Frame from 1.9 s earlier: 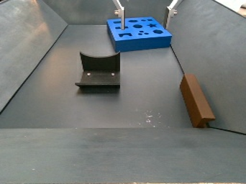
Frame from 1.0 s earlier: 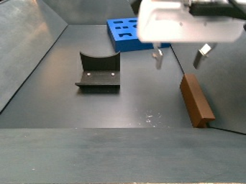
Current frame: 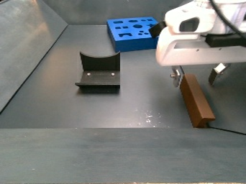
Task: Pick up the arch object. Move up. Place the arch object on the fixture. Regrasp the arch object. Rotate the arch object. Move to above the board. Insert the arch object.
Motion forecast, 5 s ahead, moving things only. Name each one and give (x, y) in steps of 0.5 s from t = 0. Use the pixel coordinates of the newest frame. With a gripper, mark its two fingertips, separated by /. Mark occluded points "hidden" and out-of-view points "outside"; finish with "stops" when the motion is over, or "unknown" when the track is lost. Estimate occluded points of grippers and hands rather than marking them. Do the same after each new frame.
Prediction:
brown arch block: (196, 101) (196, 101) (192, 100) (191, 99) (189, 98) (191, 92) (195, 82) (200, 71) (197, 59) (192, 47) (172, 44)
gripper: (178, 85)/(208, 83) (173, 88)/(203, 86) (179, 88)/(193, 88) (178, 87)/(192, 86) (176, 85)/(190, 84) (177, 80)/(191, 80) (180, 68)/(195, 68) (183, 56)/(199, 56) (190, 38)/(207, 38) (177, 33)/(193, 33) (160, 31)/(176, 32)

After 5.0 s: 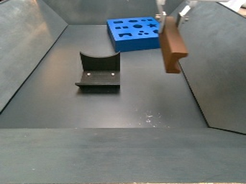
brown arch block: (172, 44) (155, 43) (139, 33) (129, 27) (119, 25) (110, 23) (103, 26) (103, 43) (102, 49) (101, 56) (101, 56)
gripper: (160, 31)/(176, 32) (146, 31)/(161, 32) (131, 20)/(145, 21) (120, 14)/(134, 15) (111, 12)/(124, 11) (102, 10)/(116, 9) (95, 14)/(109, 13) (96, 34)/(108, 33) (96, 40)/(108, 40) (88, 40)/(115, 40) (84, 21)/(114, 21)

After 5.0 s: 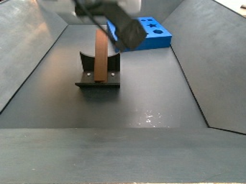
gripper: (84, 21)/(114, 21) outside outside outside outside outside outside outside outside (83, 23)/(113, 20) (86, 42)/(113, 41)

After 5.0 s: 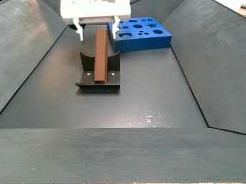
brown arch block: (101, 56) (109, 49) (120, 39) (142, 20) (162, 14) (164, 15) (158, 19) stops
gripper: (86, 42)/(113, 41) (96, 43)/(109, 42) (109, 26)/(124, 25) (128, 1)/(144, 1) outside outside outside outside outside outside/(166, 0) outside/(165, 1)

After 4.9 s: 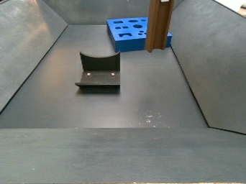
brown arch block: (159, 20) (158, 20) (157, 31) (156, 45) (153, 55) stops
gripper: outside/(165, 1) outside/(163, 1) (158, 6)/(162, 10) (155, 29)/(157, 34) (152, 39)/(155, 45) (153, 40)/(155, 45) (151, 34)/(156, 47) (155, 13)/(161, 23) (151, 14)/(168, 24) (146, 15)/(172, 24) (143, 16)/(175, 22)

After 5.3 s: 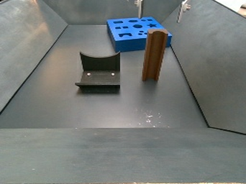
brown arch block: (154, 55) (154, 55) (154, 55) (153, 46) (151, 32) (149, 19) (146, 5) hidden hidden (133, 0) (128, 0)
gripper: (142, 17)/(176, 21) (142, 19)/(175, 20) (142, 29)/(173, 29) (146, 45)/(164, 45) (144, 28)/(158, 29) (143, 4)/(158, 4) outside outside outside outside outside

